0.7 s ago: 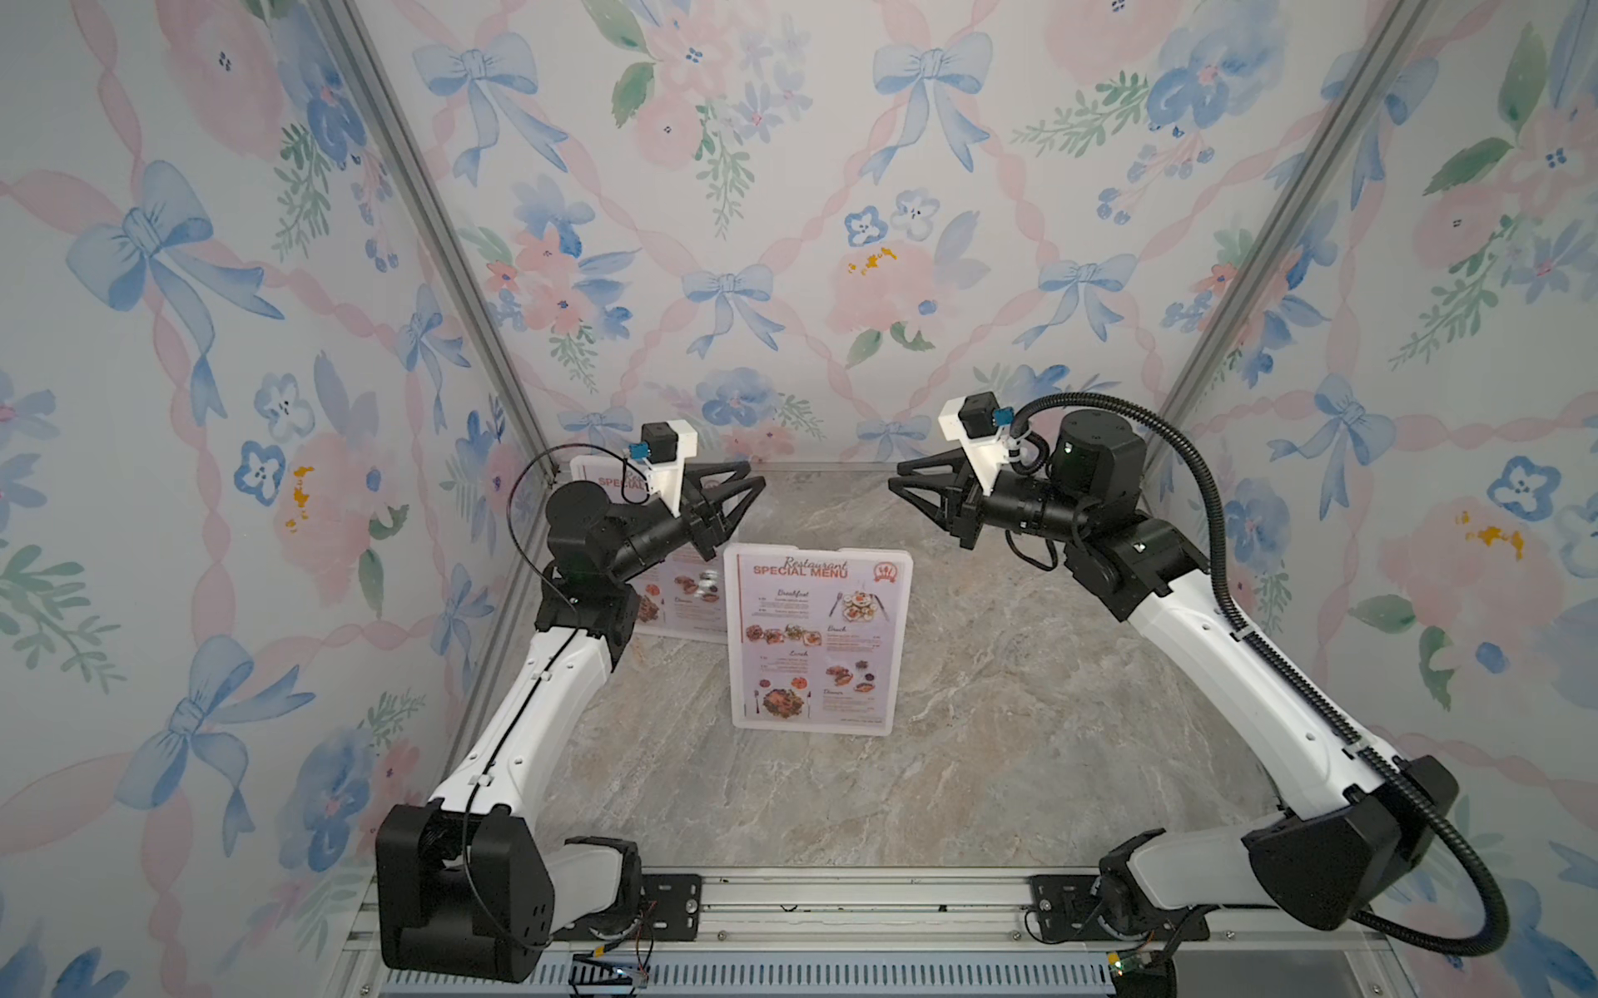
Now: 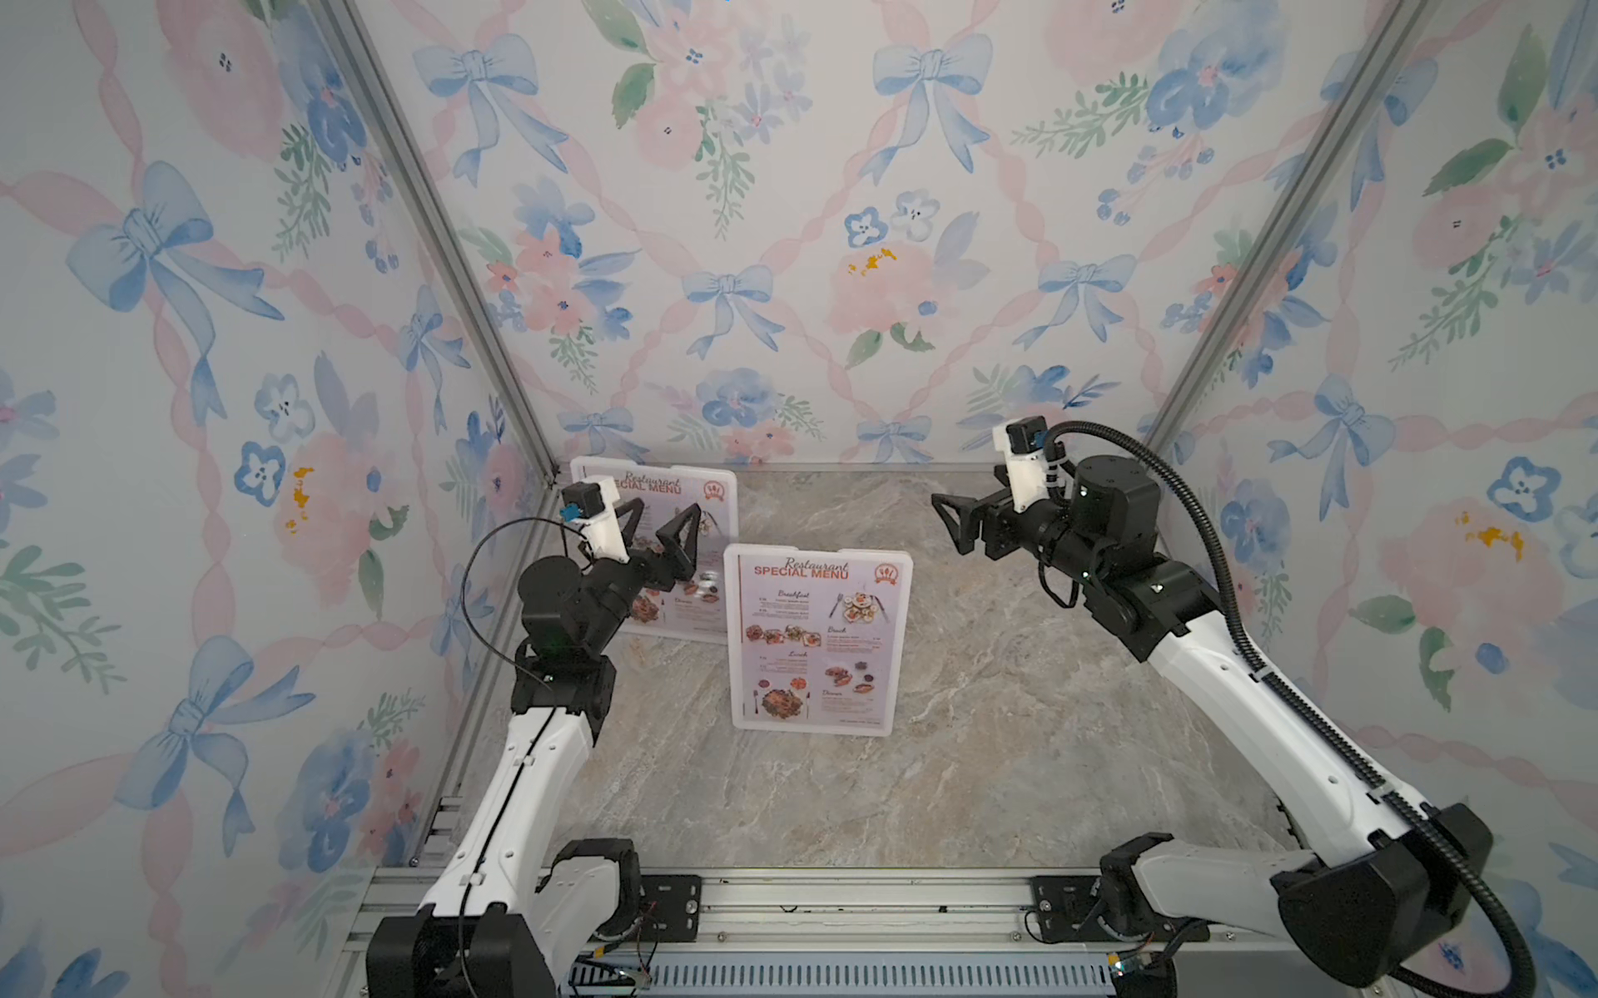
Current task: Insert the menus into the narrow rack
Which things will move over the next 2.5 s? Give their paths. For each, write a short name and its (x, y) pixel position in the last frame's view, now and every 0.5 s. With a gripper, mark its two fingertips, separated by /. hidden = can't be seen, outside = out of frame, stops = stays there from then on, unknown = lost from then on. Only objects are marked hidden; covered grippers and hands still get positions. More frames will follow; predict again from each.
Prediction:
robot's left gripper: (644, 502)/(697, 508) (591, 643)/(655, 625) (598, 629)/(662, 615) (610, 619)/(675, 610) stops
robot's right gripper: (939, 493)/(998, 467) (1042, 589)/(1107, 593) (1051, 622)/(1117, 629) (1038, 610)/(1102, 616) (1043, 590)/(1105, 598) (1043, 594)/(1105, 603)

